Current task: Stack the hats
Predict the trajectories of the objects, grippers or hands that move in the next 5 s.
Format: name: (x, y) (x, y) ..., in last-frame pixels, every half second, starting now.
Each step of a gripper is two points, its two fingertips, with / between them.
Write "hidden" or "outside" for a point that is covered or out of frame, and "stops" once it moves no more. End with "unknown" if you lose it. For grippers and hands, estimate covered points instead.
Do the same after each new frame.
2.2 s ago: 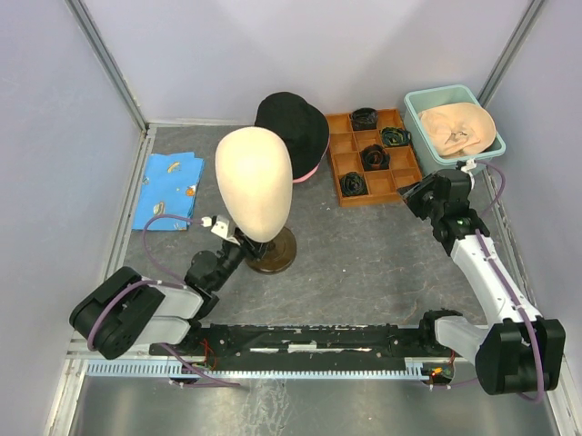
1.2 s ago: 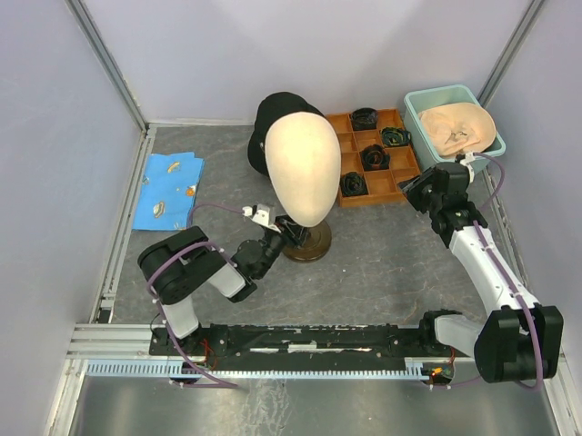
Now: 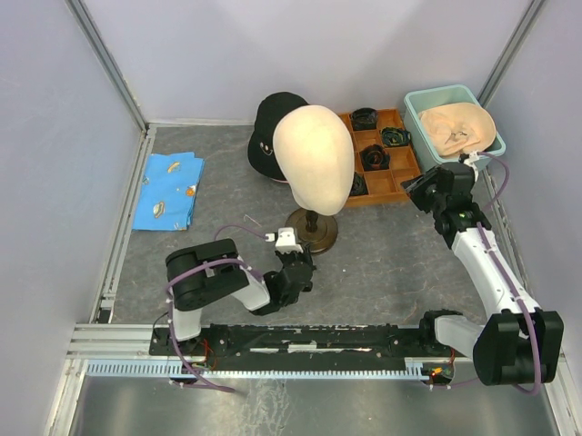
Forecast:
mannequin head on wooden stand: (313, 175) (313, 175) (313, 175) (313, 175) (313, 175) (310, 174) (306, 176) (303, 179) (301, 182) stops
robot's left gripper: (308, 242)/(308, 242) (279, 234)/(295, 231) (239, 228)/(239, 228) (270, 218)/(270, 218) (286, 209)/(286, 209) (292, 208)/(292, 208) (282, 217)/(282, 217) (276, 228)/(276, 228) (273, 237)/(273, 237) (262, 235)/(262, 235) (252, 190)/(260, 188)
robot's right gripper: (404, 184)/(408, 189) (390, 205)/(394, 209) (357, 236)/(357, 236) (341, 238)/(341, 238) (342, 241)/(342, 241) (338, 240)/(338, 240) (334, 235)/(334, 235) (332, 230)/(332, 230) (327, 225)/(327, 225) (327, 224)/(327, 224) (393, 145)/(396, 149)

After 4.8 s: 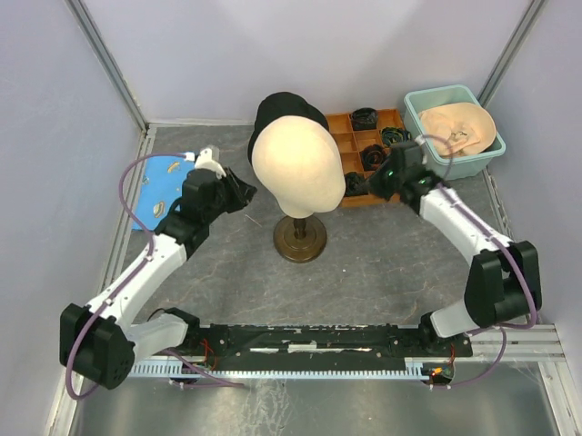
peach bucket hat: (457, 129) (457, 129) (457, 129) (458, 129) (459, 130) (459, 130) (459, 130) (459, 130) (459, 130) (459, 128) (457, 106)
robot's left gripper: (251, 191)/(255, 189) (241, 188)/(257, 183) (241, 182)/(255, 175) (242, 183)/(255, 177) (244, 180)/(257, 173) (246, 182)/(260, 176) (246, 184)/(259, 177) (246, 182)/(259, 175) (247, 181)/(259, 175) (246, 181)/(259, 174) (230, 179)/(241, 169)
robot's right gripper: (363, 184)/(364, 185) (445, 94)/(454, 104) (477, 117)/(493, 134) (479, 116)/(497, 131) (480, 118)/(500, 130) (480, 105)/(501, 117) (491, 93)/(514, 104) (484, 107)/(506, 118) (487, 114)/(498, 119) (487, 118)/(487, 118) (486, 79)/(486, 79)

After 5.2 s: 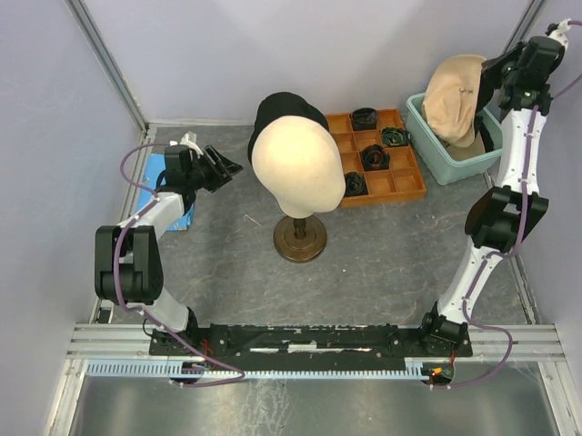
mannequin head on wooden stand: (299, 183) (299, 183) (299, 183) (299, 183) (299, 183) (306, 185) (318, 189) (329, 193) (335, 195) stops
peach bucket hat: (457, 99) (450, 83) (447, 75) (452, 102) (454, 119) (453, 117) (452, 114) (456, 85) (450, 45) (352, 35) (328, 35)
robot's left gripper: (231, 177)/(241, 168) (231, 166)/(241, 159) (230, 174)/(241, 166) (229, 193)/(240, 184) (259, 211)/(268, 207) (271, 235)/(271, 235) (297, 222)/(297, 222) (318, 221)/(318, 221) (283, 196)/(288, 192) (246, 143)/(252, 137) (253, 120)/(259, 112)
robot's right gripper: (487, 64)/(487, 64) (484, 34)/(484, 34) (482, 43)/(482, 43) (483, 69)/(483, 69) (475, 93)/(475, 93) (475, 94)/(475, 94) (476, 91)/(476, 91) (485, 72)/(485, 72) (486, 4)/(486, 4) outside outside

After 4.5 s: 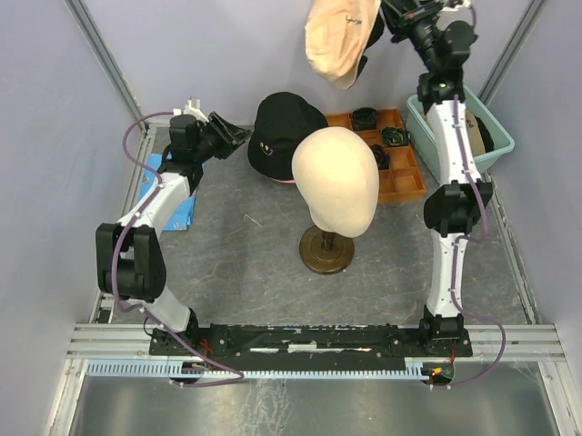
peach bucket hat: (342, 36) (327, 35) (308, 31) (272, 33) (258, 39) (253, 44) (253, 44) (258, 39) (259, 41) (266, 42) (294, 51)
robot's left gripper: (245, 140)/(251, 133) (253, 117)/(259, 109) (253, 82)/(256, 76) (251, 62)/(249, 58) (247, 78)/(235, 73) (251, 67)/(236, 65) (250, 78)/(235, 74) (235, 82)/(221, 78) (247, 70)/(231, 69) (257, 66)/(247, 66) (237, 70)/(234, 69)

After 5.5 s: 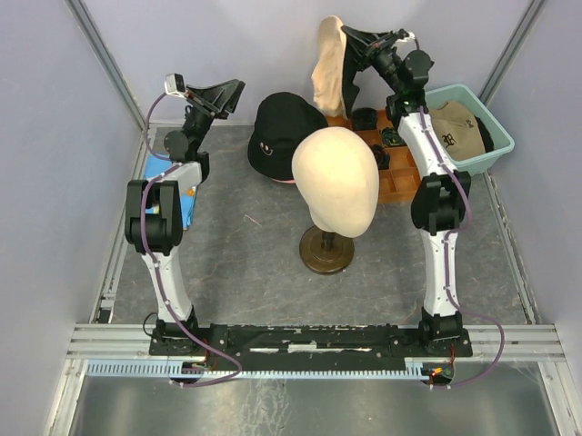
peach bucket hat: (335, 69) (314, 51) (304, 39) (279, 40) (257, 48) (258, 47) (263, 47) (269, 46) (267, 47) (268, 47) (273, 45)
robot's left gripper: (242, 81)/(237, 79) (256, 78)/(246, 75) (267, 84)/(256, 81) (284, 85)/(271, 81) (274, 78)/(258, 76) (271, 92)/(258, 89) (249, 97)/(235, 94) (254, 93)/(240, 91) (270, 82)/(255, 81) (278, 74)/(264, 74) (273, 76)/(268, 75)
robot's right gripper: (340, 30)/(340, 30) (330, 6)/(330, 6) outside outside outside outside outside outside outside outside outside

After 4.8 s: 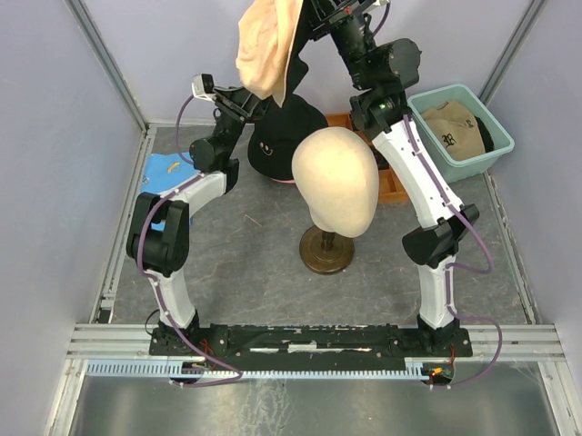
peach bucket hat: (273, 45) (273, 44) (272, 45) (282, 52) (280, 86) (283, 103) (287, 108) (284, 125) (283, 135) stops
robot's left gripper: (275, 78)/(269, 78) (270, 68)/(267, 68) (251, 76)/(251, 76) (241, 78)/(241, 78) (250, 85)/(250, 85) (251, 116)/(251, 116) (254, 126)/(254, 126) (251, 139)/(251, 139) (247, 153)/(247, 153) (250, 153)/(250, 153) (253, 152)/(253, 152)
robot's right gripper: outside outside outside (334, 9)/(334, 9) (316, 63)/(316, 63) (320, 80)/(320, 80) (331, 100)/(331, 100) (327, 123)/(327, 123) (326, 130)/(326, 130) (327, 135)/(327, 135) (329, 137)/(329, 137)

